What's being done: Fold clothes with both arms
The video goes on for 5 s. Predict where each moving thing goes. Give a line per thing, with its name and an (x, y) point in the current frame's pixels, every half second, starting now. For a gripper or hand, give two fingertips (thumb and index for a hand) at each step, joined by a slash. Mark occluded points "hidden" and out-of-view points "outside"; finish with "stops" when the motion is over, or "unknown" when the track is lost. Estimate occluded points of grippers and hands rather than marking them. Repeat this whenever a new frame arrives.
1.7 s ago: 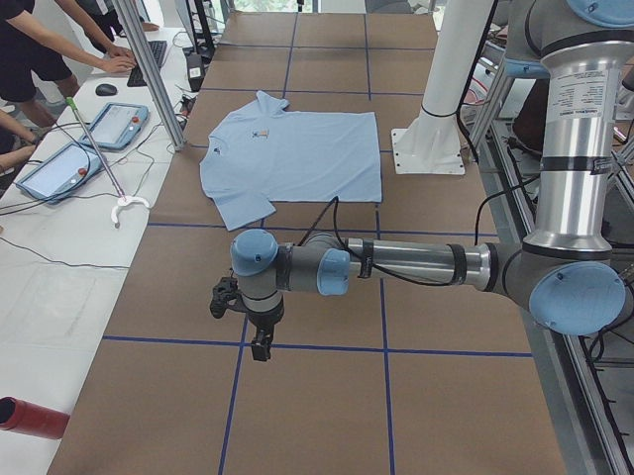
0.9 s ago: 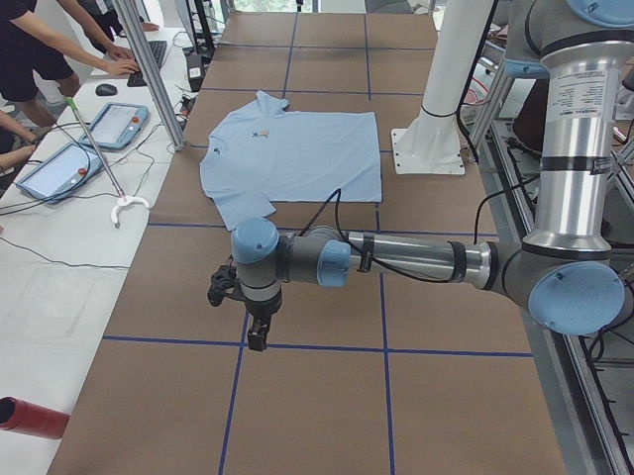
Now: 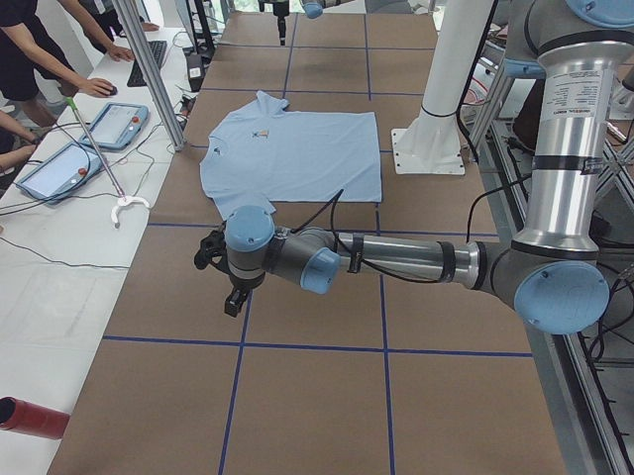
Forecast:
human hand on the left: (105, 82)/(115, 89) (105, 82)/(115, 89) (105, 82)/(115, 89) (105, 82)/(115, 89) (105, 82)/(115, 89) (119, 67)/(128, 72) (128, 57)/(137, 62) stops
robot's right gripper: (284, 46)/(283, 39) (277, 70)/(275, 63) (268, 94)/(267, 85) (265, 96)/(265, 87) (262, 99)/(262, 90) (261, 99)/(261, 92) (260, 98)/(260, 90) (261, 98)/(261, 92) stops

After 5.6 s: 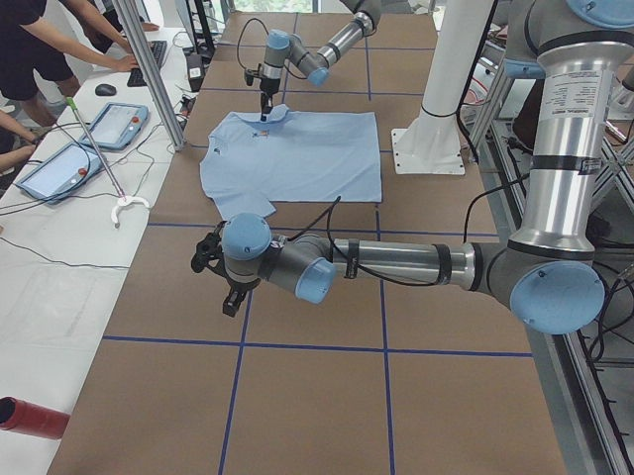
robot's left gripper: (235, 307)/(251, 276) (235, 306)/(251, 275) (233, 303)/(249, 271) (231, 274)/(242, 244) (246, 243)/(249, 216) (244, 225)/(243, 203) (233, 233)/(232, 213) (237, 235)/(235, 216) (232, 237)/(231, 219) stops
robot's right gripper: (263, 120)/(263, 120) (252, 137)/(252, 136) (246, 134)/(246, 124) (254, 116)/(255, 105) (272, 84)/(272, 73) (283, 65)/(282, 54) stops

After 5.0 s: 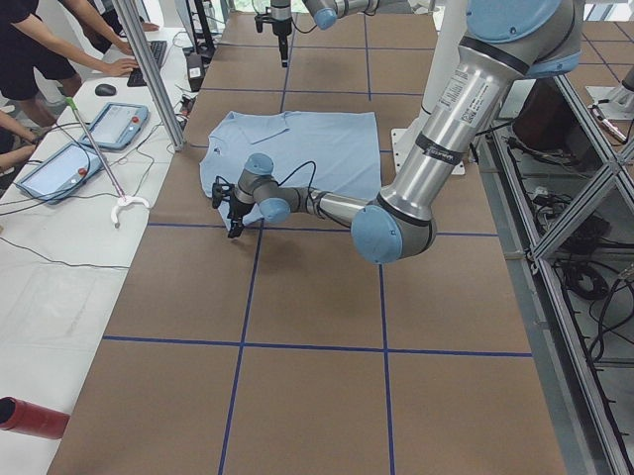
human hand on the left: (130, 60)/(139, 65) (120, 68)/(130, 74) (111, 76)/(121, 82) (103, 82)/(112, 88) (99, 81)/(108, 84) (96, 80)/(103, 80) (87, 71)/(93, 70) (64, 40)/(70, 44) (45, 17)/(51, 24) (36, 12)/(42, 19) (20, 10)/(25, 17)
robot's left gripper: (231, 237)/(230, 220) (231, 236)/(231, 220) (231, 232)/(230, 223) (231, 223)/(231, 223) (239, 192)/(239, 191) (234, 165)/(234, 164) (235, 163)/(234, 161) (241, 157)/(239, 140) (264, 159)/(265, 140) (295, 165)/(296, 143) (299, 161)/(301, 140)
robot's right gripper: (286, 68)/(285, 57) (286, 68)/(285, 57) (286, 68)/(284, 57) (285, 68)/(284, 57) (284, 69)/(283, 58) (284, 69)/(283, 58) (284, 69)/(283, 58) (284, 73)/(283, 63) (298, 88)/(299, 79) (340, 104)/(341, 95) (361, 115)/(360, 105)

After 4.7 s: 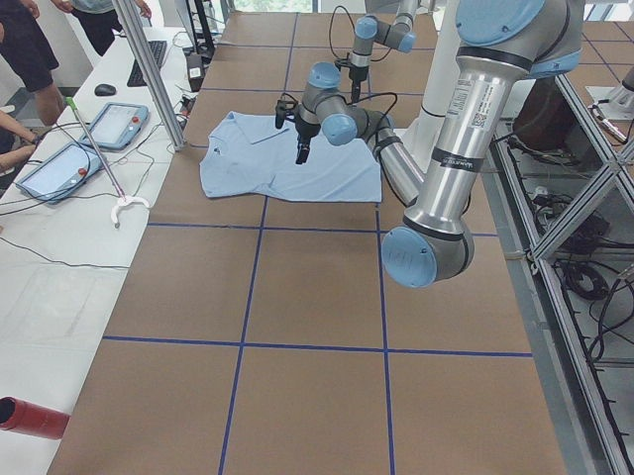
human hand on the left: (33, 10)/(38, 17) (20, 10)/(25, 17) outside outside outside outside outside outside outside outside outside
robot's left gripper: (298, 164)/(300, 142) (299, 159)/(301, 138) (300, 157)/(302, 135) (300, 157)/(302, 135) (300, 156)/(302, 134) (304, 160)/(305, 139) (341, 172)/(338, 152) (370, 193)/(364, 174) (382, 200)/(374, 182) (381, 206)/(374, 189) (380, 206)/(374, 191)
robot's right gripper: (353, 110)/(353, 100) (364, 116)/(363, 105) (366, 117)/(365, 109) (369, 118)/(368, 112) (371, 116)/(371, 116) (370, 115)/(370, 114) (367, 113)/(367, 112) (364, 110)/(364, 110) stops

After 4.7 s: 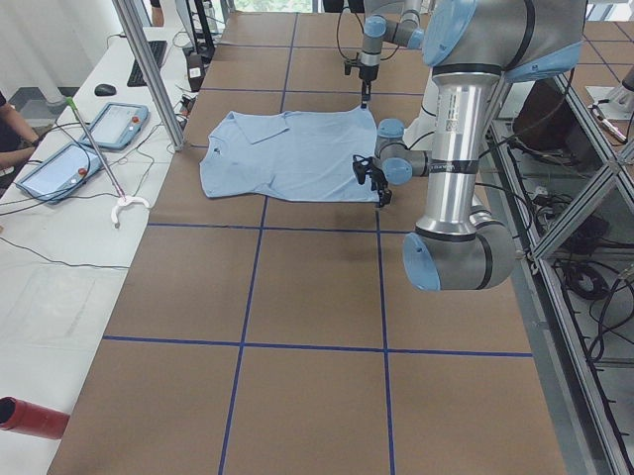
light blue t-shirt: (292, 155) (292, 155) (292, 155) (292, 154) (296, 153) (307, 152) (319, 152) (321, 152) (311, 155) (303, 157) (297, 157)
robot's left gripper: (381, 207)/(374, 190) (380, 205)/(374, 192) (379, 202)/(376, 194) (378, 193)/(378, 193) (381, 181)/(381, 181) (398, 166)/(398, 165) (419, 153)/(419, 153) (398, 155)/(398, 154) (367, 160)/(367, 159) (332, 164)/(332, 163) (302, 170)/(302, 170)
robot's right gripper: (364, 109)/(364, 108) (363, 108)/(363, 108) (362, 108)/(362, 108) (363, 107)/(363, 107) (365, 101)/(365, 101) (380, 89)/(380, 88) (399, 80)/(399, 80) (378, 83)/(378, 83) (344, 85)/(344, 85) (314, 85)/(314, 85) (298, 89)/(298, 89)

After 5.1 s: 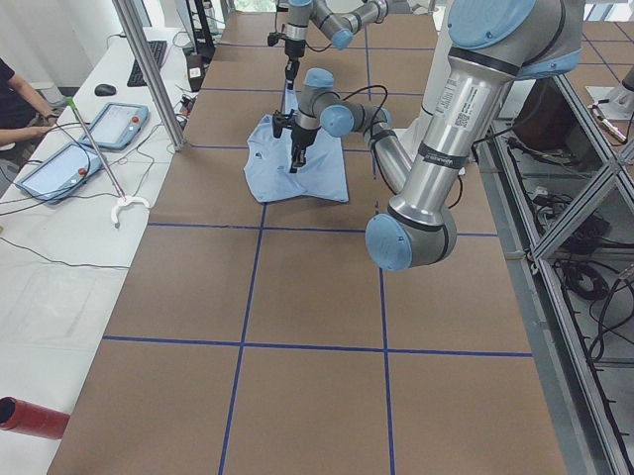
robot's left gripper: (294, 172)/(294, 172) (277, 186)/(277, 186) (268, 198)/(268, 198) (266, 195)/(266, 195) (264, 192)/(264, 191) (263, 193)/(263, 187) (265, 186)/(263, 168) (270, 173)/(268, 154) stops
robot's right gripper: (292, 90)/(292, 90) (276, 96)/(276, 96) (269, 96)/(270, 96) (268, 97)/(268, 97) (272, 103)/(272, 103) (268, 104)/(270, 102) (281, 102)/(287, 95) (321, 106)/(323, 98) (329, 114)/(330, 105) (326, 119)/(327, 109) (326, 118)/(326, 114)

